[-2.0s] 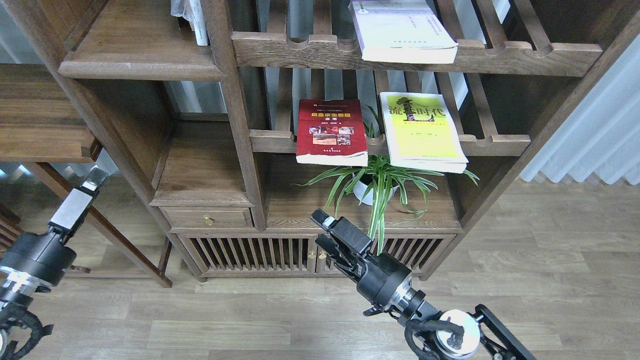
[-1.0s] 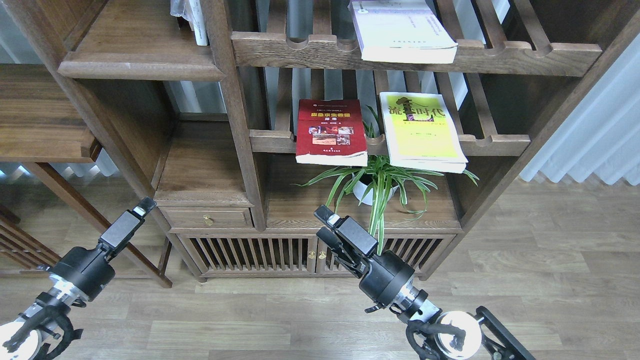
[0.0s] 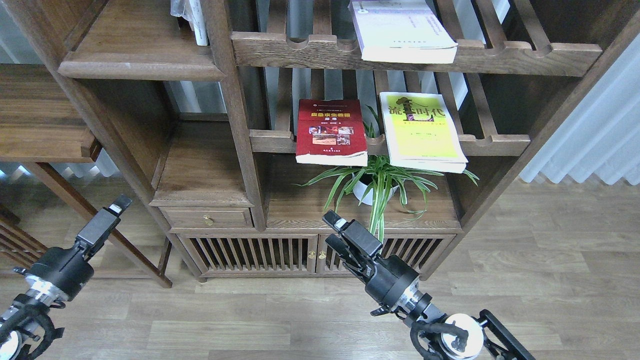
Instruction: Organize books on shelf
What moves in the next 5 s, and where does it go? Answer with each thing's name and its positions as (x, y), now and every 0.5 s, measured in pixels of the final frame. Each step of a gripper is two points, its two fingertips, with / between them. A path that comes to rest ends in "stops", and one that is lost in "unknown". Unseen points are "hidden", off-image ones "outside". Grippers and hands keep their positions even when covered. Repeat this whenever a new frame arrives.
robot's left gripper: (108, 192)/(149, 221) (110, 179)/(151, 209) (125, 157)/(163, 190) (135, 163)/(171, 197) (129, 188)/(163, 222) (132, 218)/(166, 251) (109, 210)/(147, 240) (97, 207)/(137, 237) (97, 211)/(137, 240) (93, 210)/(134, 238) (91, 210)/(132, 238)
robot's right gripper: (343, 209)/(308, 240) (343, 204)/(308, 234) (350, 183)/(316, 211) (346, 178)/(313, 206) (366, 172)/(330, 195) (360, 194)/(325, 218) (400, 178)/(363, 194) (428, 183)/(390, 188) (432, 175)/(393, 177) (437, 160)/(399, 160) (437, 154)/(399, 155)

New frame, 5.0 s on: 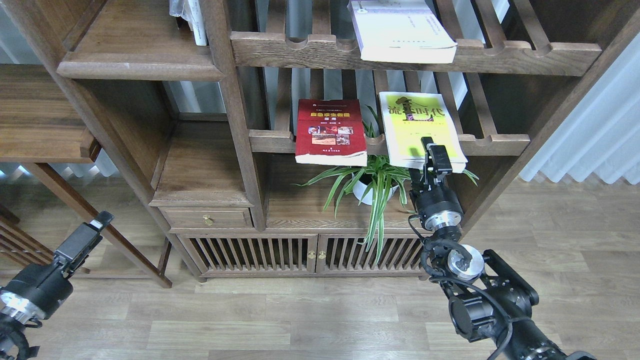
yellow-green book: (422, 130) (422, 130) (422, 130) (422, 130) (422, 130) (423, 123) (453, 151) (460, 191) (400, 232) (332, 241) (303, 243)
robot's left gripper: (91, 210)/(132, 238) (88, 210)/(130, 238) (87, 211)/(128, 239) (83, 213)/(125, 241) (81, 217)/(124, 244) (79, 216)/(122, 242) (81, 217)/(124, 243) (92, 224)/(132, 251) (109, 252)/(143, 280) (96, 238)/(130, 268) (131, 245)/(161, 277)
robot's right gripper: (437, 154)/(399, 155) (435, 153)/(396, 155) (434, 154)/(395, 156) (433, 155)/(407, 156) (432, 144)/(430, 144) (432, 139)/(431, 139) (466, 179)/(464, 179) (457, 231)/(455, 230) (409, 252)/(408, 252) (336, 247)/(334, 248) (321, 255)/(320, 256)

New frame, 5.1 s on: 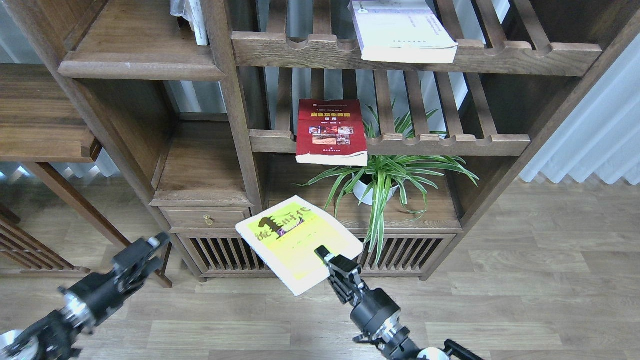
yellow-green book: (299, 243) (317, 229) (308, 227) (284, 240) (265, 252) (256, 259) (255, 262) (254, 269) (253, 276) (252, 283) (239, 300)
robot's left gripper: (151, 240)/(181, 271) (134, 221)/(164, 251) (132, 191)/(168, 219) (168, 238)/(202, 267) (188, 244)/(221, 272) (204, 251)/(236, 281) (208, 251)/(241, 278) (219, 257)/(249, 284) (229, 265)/(255, 291) (243, 276)/(244, 277) (236, 290)/(236, 291)
robot's right gripper: (318, 252)/(317, 253) (335, 236)/(333, 237) (329, 233)/(327, 234) (308, 242)/(306, 243) (286, 257)/(285, 258) (281, 261)/(280, 263) (281, 262)/(279, 264) (280, 271)/(278, 272) (276, 284)/(275, 285) (277, 289)/(276, 291) (297, 283)/(263, 319)

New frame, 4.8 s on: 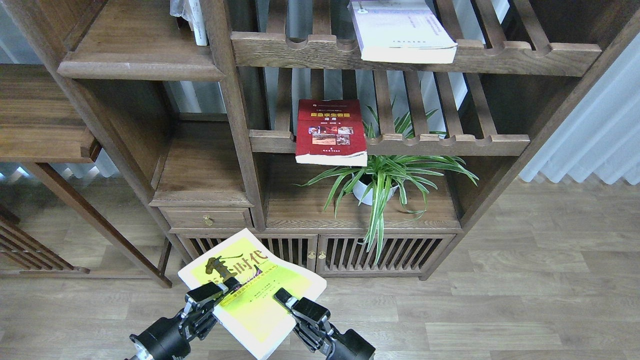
yellow-green book: (252, 293) (216, 312) (185, 321) (144, 285) (105, 254) (90, 204) (48, 155) (32, 77) (33, 32) (22, 5) (33, 0)
robot's left gripper: (245, 283)/(245, 283) (205, 311)/(206, 312) (181, 316)/(182, 317) (162, 304)/(163, 305) (97, 241)/(98, 241) (85, 190)/(86, 191) (29, 148)/(30, 148) outside outside outside outside
robot's right gripper: (289, 282)/(266, 305) (309, 285)/(277, 318) (345, 247)/(314, 273) (358, 236)/(325, 258) (361, 234)/(328, 256) stops

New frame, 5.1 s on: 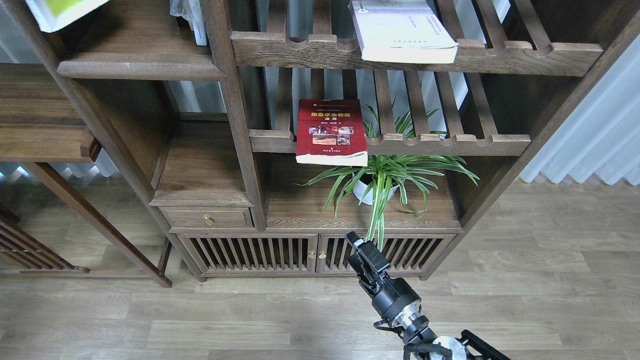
yellow-green book: (36, 0) (60, 0) (62, 0) (70, 0) (95, 0) (108, 0) stops

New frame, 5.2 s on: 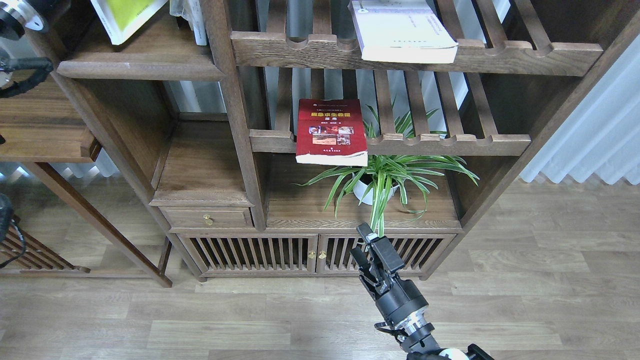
yellow-green book: (110, 0) (124, 0) (126, 0) (126, 0) (127, 0) (131, 0) (140, 0) (150, 0) stops
robot's left gripper: outside outside outside outside outside outside outside outside outside outside (76, 80)/(110, 126)
robot's right gripper: (375, 228)/(337, 245) (377, 224)/(340, 240) (379, 230)/(341, 246) (380, 235)/(343, 249) (381, 238)/(343, 252) (381, 237)/(343, 251) (381, 236)/(343, 251) (380, 230)/(341, 245) (377, 213)/(339, 229) (374, 206)/(335, 221) (374, 172)/(332, 189)

